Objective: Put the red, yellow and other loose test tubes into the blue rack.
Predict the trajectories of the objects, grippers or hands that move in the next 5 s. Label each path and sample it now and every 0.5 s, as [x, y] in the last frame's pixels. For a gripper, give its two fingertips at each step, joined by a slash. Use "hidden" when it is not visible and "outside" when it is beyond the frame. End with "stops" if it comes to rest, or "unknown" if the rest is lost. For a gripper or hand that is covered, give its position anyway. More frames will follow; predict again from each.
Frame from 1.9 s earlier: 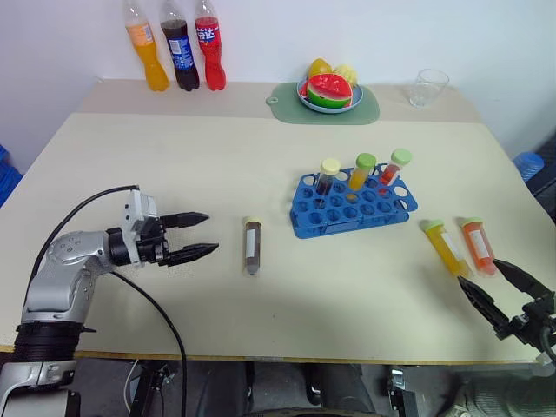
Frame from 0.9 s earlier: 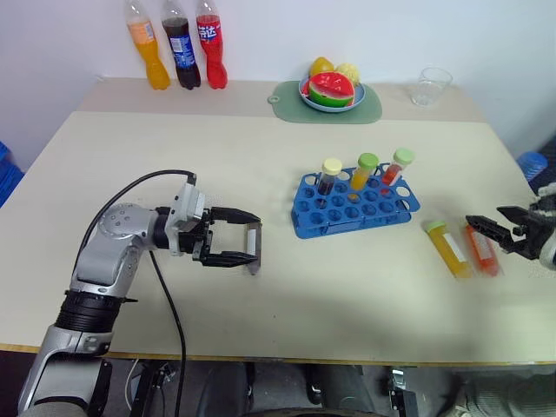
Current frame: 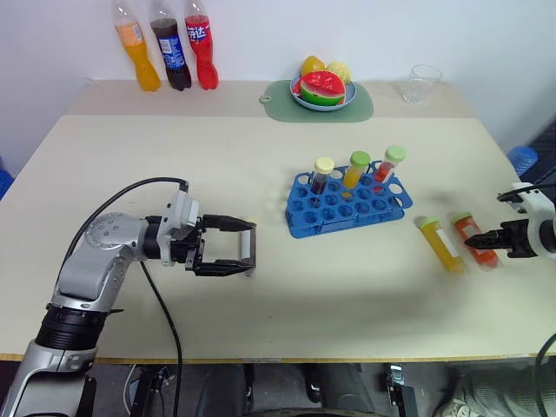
red test tube with green cap: [475, 241] [472, 181] [433, 163] [409, 171] [405, 180] [404, 194] stops
yellow test tube with green cap: [445, 248] [445, 248] hidden [445, 248] [445, 248] hidden hidden [440, 245] [429, 235] [396, 211] [363, 188]
left gripper: [255, 227]/[255, 266] [253, 222]/[255, 261] [256, 210]/[260, 247] [259, 207]/[262, 243] [259, 206]/[264, 242] [261, 210]/[266, 245] [264, 215]/[269, 251] [267, 221]/[272, 257] [269, 221]/[273, 256] [272, 214]/[276, 250] [275, 208]/[279, 243]
right gripper: [464, 242]/[473, 237] [459, 182]/[479, 177] [421, 162]/[444, 160] [397, 170]/[419, 169] [391, 175]/[416, 174] [386, 185]/[423, 176] [402, 208]/[427, 200] [417, 231]/[430, 225] [414, 229]/[425, 223] [382, 203]/[399, 199] [350, 178]/[373, 175]

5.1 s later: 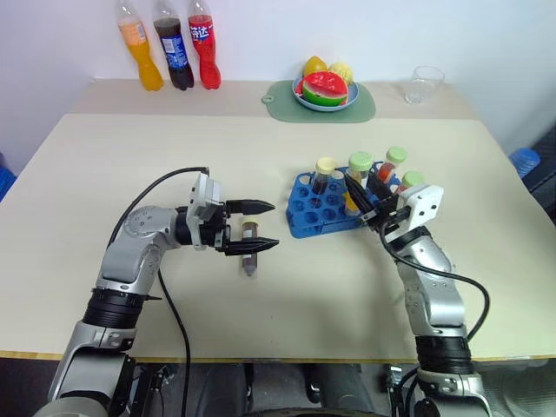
yellow test tube with green cap: [356, 183] [363, 187] [366, 193] [368, 199] [368, 199] [368, 199] [368, 199] [368, 199] [370, 199] [374, 201] [374, 201]
dark brown test tube with cream cap: [250, 247] [250, 247] [250, 247] [250, 247] [255, 246] [261, 246] [269, 238] [275, 217] [298, 194] [336, 187] [341, 187]
left gripper: [275, 207]/[280, 242] [263, 197]/[273, 225] [247, 184]/[264, 206] [232, 171]/[255, 187] [241, 199]/[246, 208] [266, 223]/[247, 229] [277, 225]/[255, 231] [280, 201]/[277, 208] [302, 180]/[308, 187] [341, 175]/[347, 189] [347, 178]/[353, 190]
right gripper: [344, 173]/[368, 170] [355, 189]/[382, 179] [359, 209]/[391, 191] [364, 229]/[400, 202] [368, 263]/[391, 225] [364, 286]/[378, 241] [362, 291]/[375, 245] [364, 285]/[380, 240] [366, 277]/[388, 237] [369, 272]/[400, 239] [371, 273]/[404, 242]

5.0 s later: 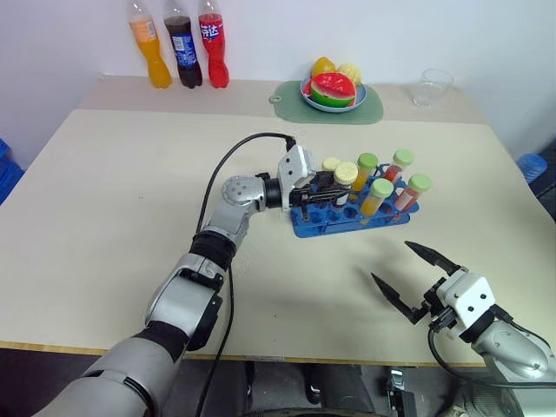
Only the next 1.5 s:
dark brown test tube with cream cap: [341, 187] [334, 197] [336, 209] [336, 209]
left gripper: [347, 178]/[353, 190] [337, 188]/[341, 203] [333, 177]/[342, 209] [268, 180]/[283, 213]
right gripper: [371, 273]/[404, 242] [370, 268]/[403, 237] [373, 267]/[407, 238] [400, 258]/[440, 237]

